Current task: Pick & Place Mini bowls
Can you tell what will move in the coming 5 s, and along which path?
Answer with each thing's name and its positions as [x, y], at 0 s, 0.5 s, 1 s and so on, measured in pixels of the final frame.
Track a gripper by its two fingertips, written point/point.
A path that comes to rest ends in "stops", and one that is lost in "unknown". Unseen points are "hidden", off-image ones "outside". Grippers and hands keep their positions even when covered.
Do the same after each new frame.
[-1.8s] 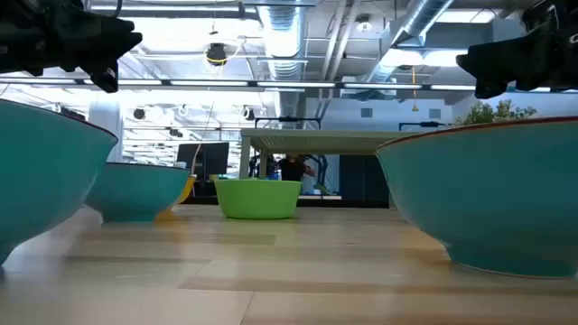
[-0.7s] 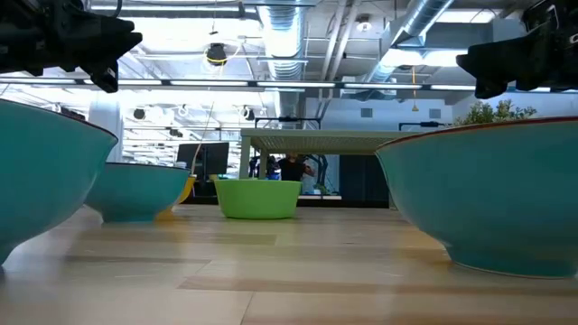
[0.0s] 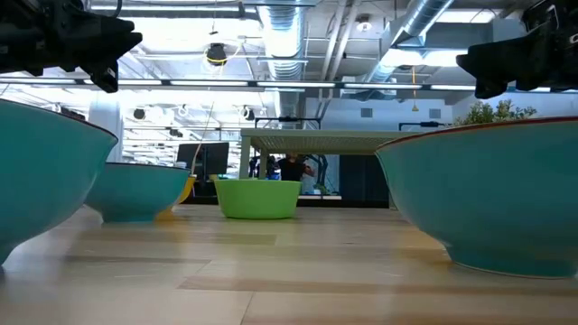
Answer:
robot's left gripper: [141, 38]/[134, 29] [141, 37]/[134, 29] [141, 38]/[134, 29] [141, 38]/[134, 29] [141, 38]/[134, 29] [141, 38]/[134, 29] [141, 36]/[134, 27] [141, 16]/[135, 6] [182, 36]/[182, 33] [186, 98]/[186, 95] [159, 142]/[157, 140]
robot's right gripper: [466, 55]/[455, 61] [466, 55]/[455, 62] [466, 55]/[455, 62] [466, 55]/[455, 61] [466, 55]/[455, 62] [466, 55]/[455, 62] [467, 47]/[455, 56] [475, 2]/[463, 15] [451, 29]/[453, 36] [410, 31]/[411, 36] [379, 46]/[381, 49]

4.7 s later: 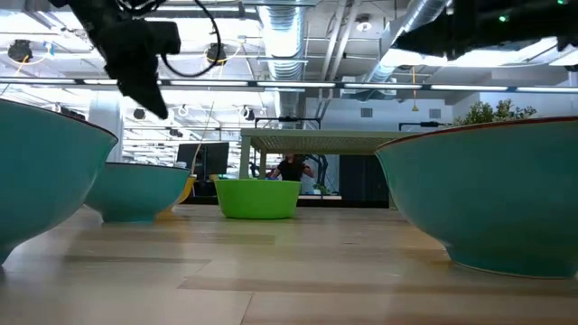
small yellow bowl: [165, 191] [165, 191] [165, 191] [167, 179] [188, 116] [245, 93] [268, 106] [269, 114] stops
robot's left gripper: [163, 120]/[163, 117] [158, 158]/[155, 158] [157, 176]/[156, 180] [155, 183]/[155, 184] [191, 100]/[191, 100] [244, 83]/[244, 83] [260, 96]/[260, 96] [261, 111]/[261, 112] [265, 109]/[263, 111] [268, 77]/[265, 81] [206, 37]/[199, 28]
robot's right gripper: [394, 40]/[395, 43] [369, 55]/[371, 59] [349, 78]/[354, 88] [351, 58]/[353, 72] [356, 42]/[357, 56] [356, 53]/[357, 64] [361, 60]/[362, 70] [361, 60]/[362, 70] [361, 60]/[362, 70] [363, 56]/[362, 67] [353, 71]/[352, 84]

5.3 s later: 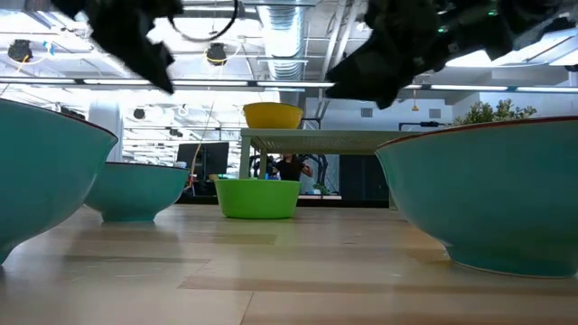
small teal bowl: [133, 190] [133, 190] [130, 189] [142, 151] [200, 76] [275, 36] [323, 60] [340, 84] [337, 102] [334, 108] [333, 112]
robot's left gripper: [170, 96]/[161, 89] [91, 154]/[65, 146] [91, 178]/[64, 174] [112, 180]/[111, 180] [207, 22]/[206, 20] [287, 19]/[287, 18] [331, 53]/[330, 53] [341, 92]/[341, 93] [340, 103]/[340, 103] [334, 111]/[333, 111] [335, 110]/[334, 111]
robot's right gripper: [324, 81]/[324, 96] [287, 109]/[290, 118] [285, 107]/[287, 114] [292, 88]/[292, 94] [362, 36]/[358, 48] [418, 56]/[411, 68] [413, 67]/[414, 78] [423, 61]/[423, 72] [440, 52]/[439, 65] stops

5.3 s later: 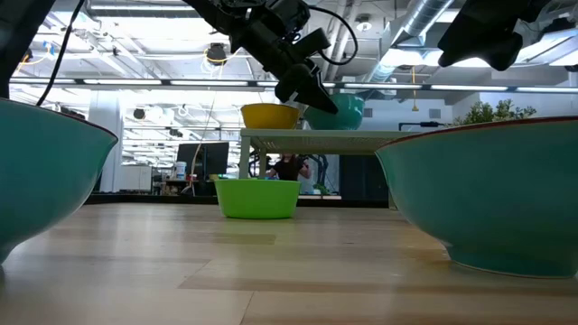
small green bowl: [258, 199] [258, 199] [258, 199] [258, 199] [258, 199] [258, 199] [262, 196] [275, 189] [278, 197] [345, 96] [377, 71]
robot's left gripper: [335, 109]/[335, 111] [333, 110]/[332, 113] [333, 107]/[334, 110] [330, 57]/[332, 59] [265, 37]/[262, 33] [218, 68]/[212, 65] stops
robot's right gripper: [441, 51]/[440, 64] [441, 51]/[440, 64] [442, 50]/[441, 64] [442, 51]/[440, 64] [417, 67]/[418, 75] [323, 89]/[323, 92] [273, 151]/[270, 152] [274, 204]/[272, 203] [275, 195]/[275, 195] [339, 71]/[339, 71] [403, 70]/[403, 70]

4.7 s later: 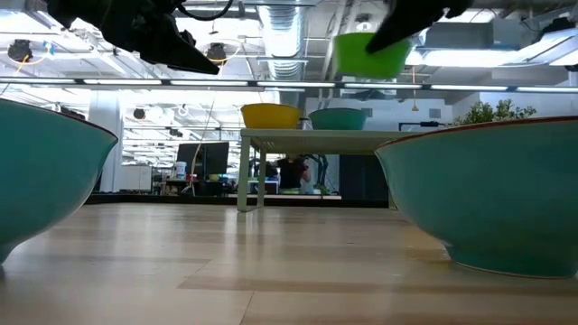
small green bowl: [371, 55] [381, 81] [391, 108] [397, 124] stops
robot's right gripper: [369, 52]/[369, 52] [400, 86]/[400, 86] [391, 125]/[391, 125] [387, 127]/[388, 127] [384, 124]/[384, 124] [378, 121]/[378, 121] [372, 66]/[373, 67] [457, 27]/[453, 35] outside outside outside

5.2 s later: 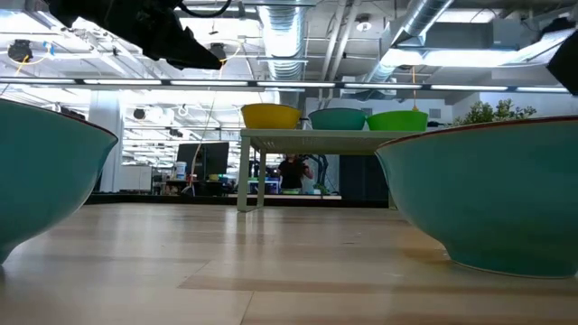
small green bowl: hidden hidden [527, 72] [417, 69] [408, 95] [400, 109] [401, 116] stops
robot's left gripper: [220, 66]/[216, 63] [221, 65]/[217, 62] [222, 63]/[218, 59] [223, 60]/[220, 56] [224, 60]/[220, 56] [224, 60]/[220, 56] [223, 60]/[220, 56] [221, 54]/[217, 48] [181, 102]/[177, 100] [118, 119]/[103, 107] [13, 156]/outside
robot's right gripper: outside outside [503, 104]/[503, 104] [436, 60]/[436, 60] [426, 101]/[426, 101] [415, 112]/[417, 113] [414, 111]/[419, 113] [398, 55]/[402, 59] [360, 51]/[361, 59] [294, 72]/[293, 77] [274, 88]/[272, 94]

